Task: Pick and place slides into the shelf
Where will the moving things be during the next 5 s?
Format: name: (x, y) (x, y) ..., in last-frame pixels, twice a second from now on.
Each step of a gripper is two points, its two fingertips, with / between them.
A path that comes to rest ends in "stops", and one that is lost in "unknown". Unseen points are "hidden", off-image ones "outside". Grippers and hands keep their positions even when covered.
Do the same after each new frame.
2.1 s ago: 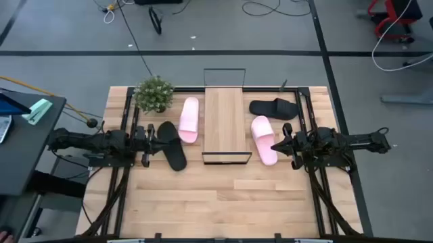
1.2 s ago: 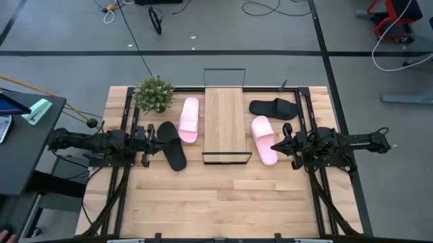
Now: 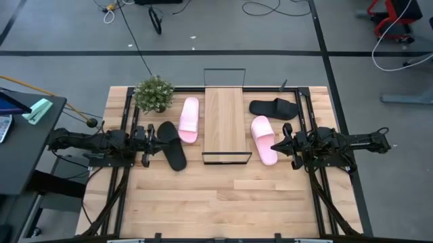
robot's left gripper: (170, 144)/(170, 146) (170, 144)/(170, 146) (170, 143)/(170, 144) (170, 141)/(170, 143) (170, 141)/(170, 142) (170, 142)/(170, 142) (168, 132)/(168, 133) (164, 111)/(164, 111) (181, 93)/(182, 95) (192, 102)/(193, 103) (190, 103)/(191, 104)
robot's right gripper: (271, 148)/(271, 147) (271, 148)/(271, 147) (271, 148)/(271, 147) (271, 148)/(271, 147) (271, 148)/(271, 147) (270, 145)/(270, 144) (274, 124)/(274, 123) (285, 103)/(285, 102) (293, 92)/(293, 92) (274, 110)/(275, 107) (261, 121)/(264, 114)

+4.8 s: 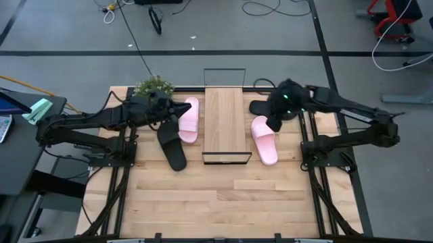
robot's left gripper: (191, 105)/(192, 106) (190, 100)/(191, 102) (189, 99)/(190, 100) (187, 105)/(188, 106) (191, 122)/(192, 126) (190, 119)/(193, 125) (190, 105)/(192, 113) (188, 114)/(189, 120) (188, 116)/(188, 122) (191, 113)/(190, 119) (186, 120)/(185, 126)
robot's right gripper: (264, 116)/(267, 109) (261, 122)/(265, 115) (256, 125)/(260, 119) (250, 118)/(252, 112) (249, 118)/(252, 112) (246, 124)/(248, 118) stops

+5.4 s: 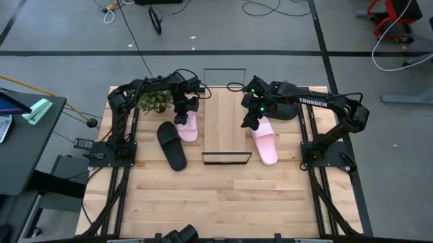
pink slide sandal: (188, 119) (188, 115) (206, 102) (225, 97) (229, 109) (229, 127) (233, 142) (232, 146) (232, 148) stops
robot's left gripper: (184, 124)/(184, 125) (184, 124)/(184, 124) (203, 108)/(203, 108) (233, 100)/(233, 101) (243, 116)/(243, 116) (241, 128)/(241, 128) (244, 143)/(245, 143) (244, 148)/(244, 148) stops
robot's right gripper: (241, 127)/(243, 121) (243, 127)/(246, 121) (252, 116)/(255, 109) (265, 110)/(270, 105) (278, 121)/(282, 116) (282, 135)/(285, 129) (280, 140)/(282, 133) stops

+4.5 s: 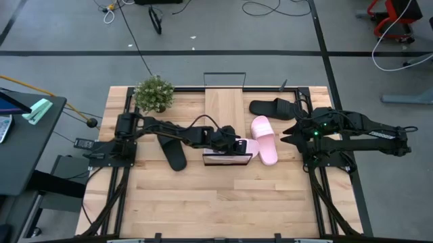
robot's left gripper: (243, 151)/(243, 151) (243, 151)/(244, 151) (246, 150)/(246, 150) (244, 151)/(244, 151) (244, 151)/(246, 151) (243, 151)/(248, 151) (240, 152)/(248, 152) (240, 153)/(248, 153) (235, 150)/(243, 151) (221, 138)/(230, 141) (215, 120)/(223, 122)
robot's right gripper: (280, 140)/(282, 133) (280, 140)/(283, 133) (280, 139)/(283, 133) (280, 139)/(283, 133) (280, 139)/(283, 133) (280, 139)/(283, 133) (280, 140)/(283, 133) (280, 140)/(283, 133) (280, 139)/(283, 133) (278, 139)/(282, 132) (266, 137)/(269, 130)

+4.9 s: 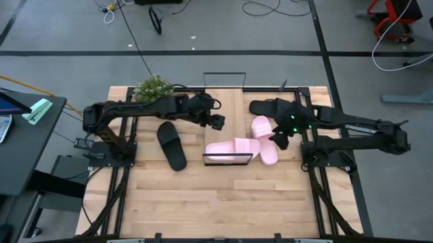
pink slide sandal: (265, 140) (265, 140) (265, 140) (265, 140) (265, 140) (265, 141) (268, 146) (272, 141) (279, 131) (281, 111) (264, 101)
robot's left gripper: (216, 121)/(224, 123) (212, 119)/(220, 122) (207, 119)/(214, 123) (203, 115)/(210, 119) (203, 115)/(209, 119) (203, 114)/(209, 118) (203, 114)/(209, 118) (202, 112)/(208, 116) (202, 112)/(208, 115) (201, 108)/(207, 112) (199, 101)/(205, 105)
robot's right gripper: (268, 139)/(272, 132) (258, 127)/(262, 121) (257, 120)/(261, 115) (259, 125)/(262, 120) (261, 129)/(263, 125) (263, 130)/(265, 125) (270, 137)/(271, 134) (274, 128)/(274, 128) (280, 119)/(280, 119) (283, 105)/(283, 105) (274, 88)/(274, 88)

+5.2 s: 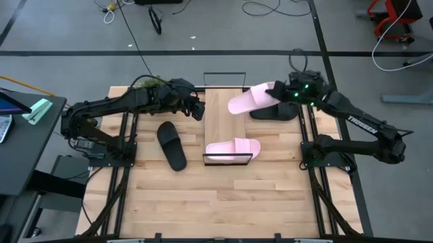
pink slide sandal: (256, 98) (248, 107) (239, 112) (234, 116) (231, 119) (233, 123) stops
robot's left gripper: (199, 99)/(205, 103) (200, 105)/(205, 108) (204, 116)/(206, 119) stops
robot's right gripper: (265, 91)/(266, 91) (256, 103)/(256, 103) (253, 104)/(253, 105) (243, 109)/(244, 109) (240, 111)/(240, 111) (246, 117)/(246, 117) stops

